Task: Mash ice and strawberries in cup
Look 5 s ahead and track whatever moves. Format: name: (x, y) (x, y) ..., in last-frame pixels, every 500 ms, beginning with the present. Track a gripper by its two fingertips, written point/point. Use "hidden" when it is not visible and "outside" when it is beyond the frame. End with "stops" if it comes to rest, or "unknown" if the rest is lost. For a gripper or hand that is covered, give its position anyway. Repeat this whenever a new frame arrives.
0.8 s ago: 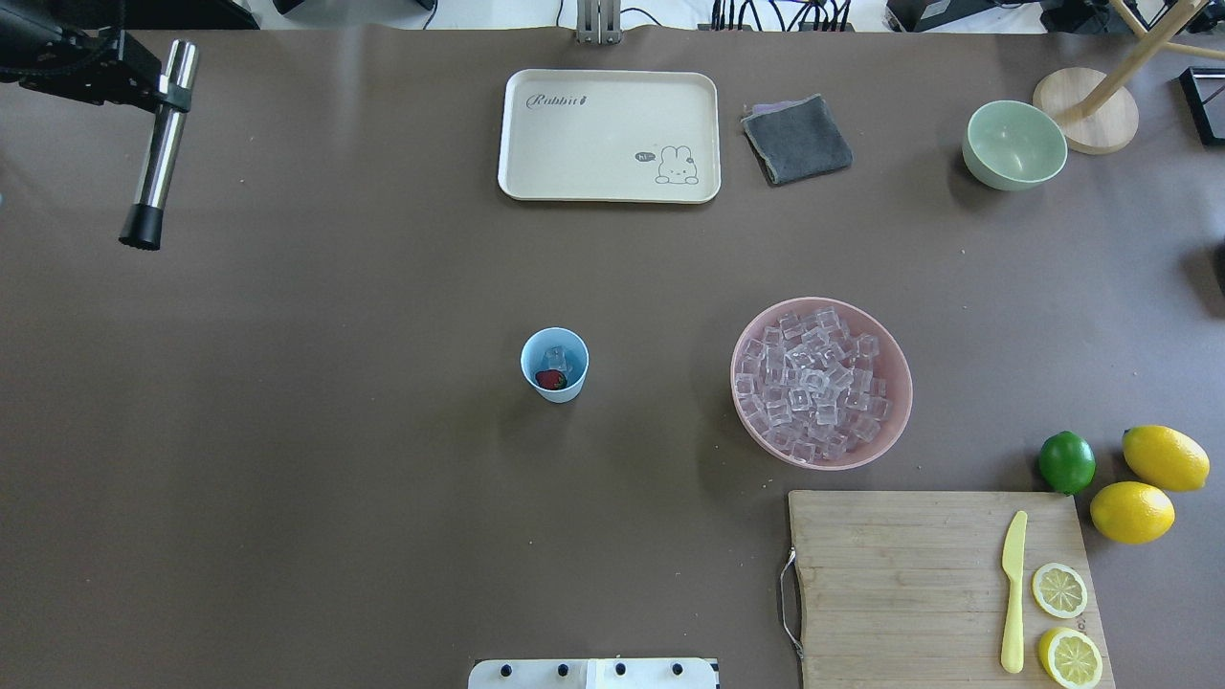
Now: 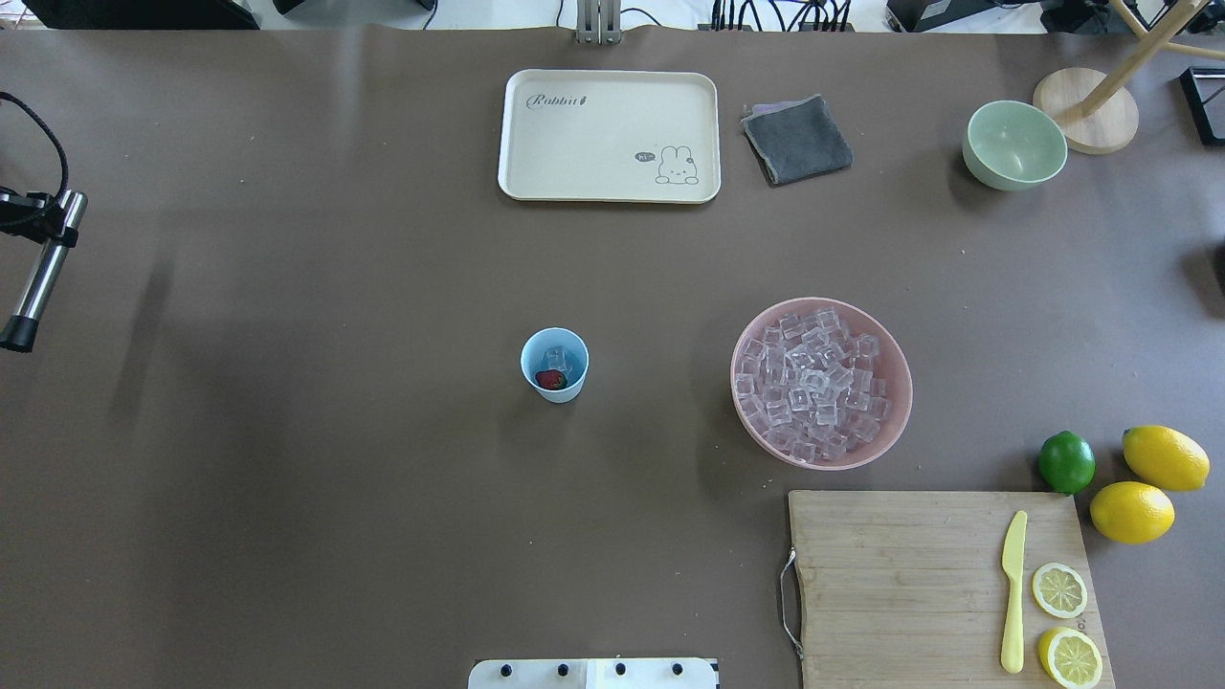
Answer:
steel muddler with black tip: (42, 272) (13, 284) (8, 311) (18, 348) (29, 385) stops
robot's left gripper: (50, 244)/(69, 245) outside/(4, 316) outside/(5, 338) (14, 350)/(35, 351) outside/(52, 337) outside/(35, 295) outside outside outside stops

